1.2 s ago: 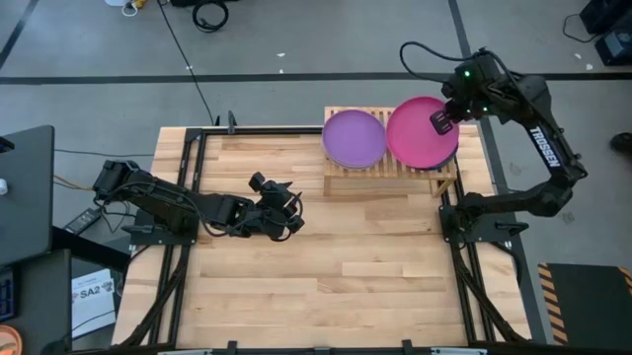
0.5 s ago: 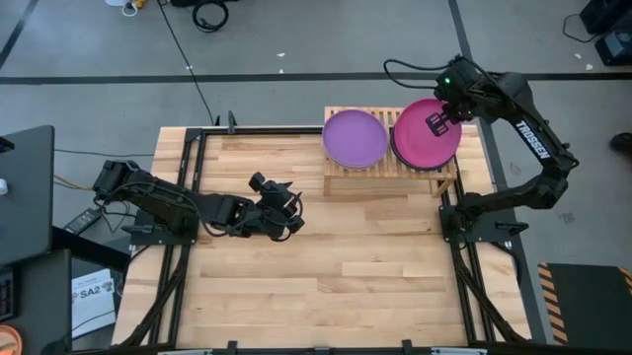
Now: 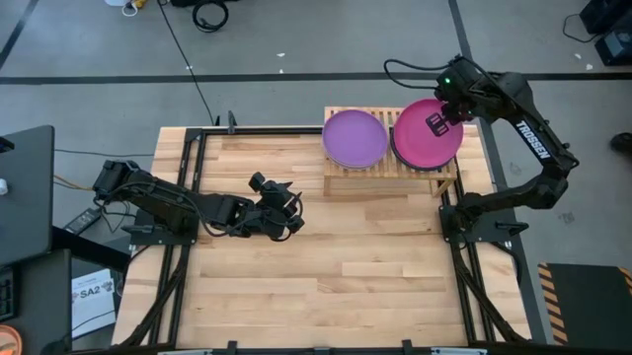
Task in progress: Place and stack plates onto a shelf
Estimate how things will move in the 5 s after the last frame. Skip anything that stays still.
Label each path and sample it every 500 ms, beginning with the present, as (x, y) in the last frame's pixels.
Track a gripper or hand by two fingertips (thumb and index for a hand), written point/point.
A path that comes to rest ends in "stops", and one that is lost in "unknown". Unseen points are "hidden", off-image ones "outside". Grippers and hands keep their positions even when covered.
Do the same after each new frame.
robot's left gripper: (293, 183)/(301, 192) (293, 183)/(301, 192) (293, 183)/(301, 192) (294, 183)/(302, 192) (312, 187)/(318, 198) (298, 176)/(303, 189) (239, 153)/(244, 166) (196, 161)/(196, 175) (218, 181)/(218, 194) (233, 190)/(233, 202) (243, 198)/(244, 209)
robot's right gripper: (449, 112)/(452, 110) (446, 114)/(455, 107) (429, 124)/(438, 119) (378, 138)/(383, 132) (324, 168)/(326, 160) (334, 171)/(334, 160) (395, 157)/(392, 146) (449, 154)/(443, 143) (454, 171)/(447, 161) (446, 186)/(440, 175) (426, 196)/(422, 186)

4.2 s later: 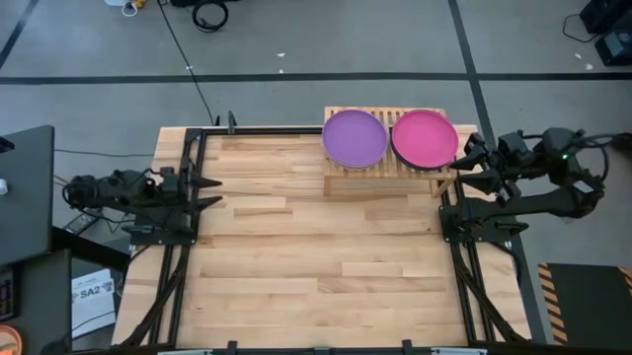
human hand: outside outside outside outside outside outside outside outside (63, 346)/(31, 334) (54, 340)/(29, 341) (48, 338)/(29, 347)
robot's left gripper: (223, 184)/(223, 196) (238, 194)/(238, 206) (246, 200)/(246, 212) (247, 197)/(248, 208) (247, 189)/(249, 200) (248, 190)/(250, 201) (249, 192)/(251, 203) (249, 192)/(251, 203) (249, 192)/(251, 203) (243, 187)/(245, 198) (243, 186)/(245, 197)
robot's right gripper: (454, 178)/(447, 167) (438, 190)/(433, 180) (419, 199)/(416, 188) (406, 200)/(404, 190) (399, 202)/(398, 191) (394, 202)/(393, 193) stops

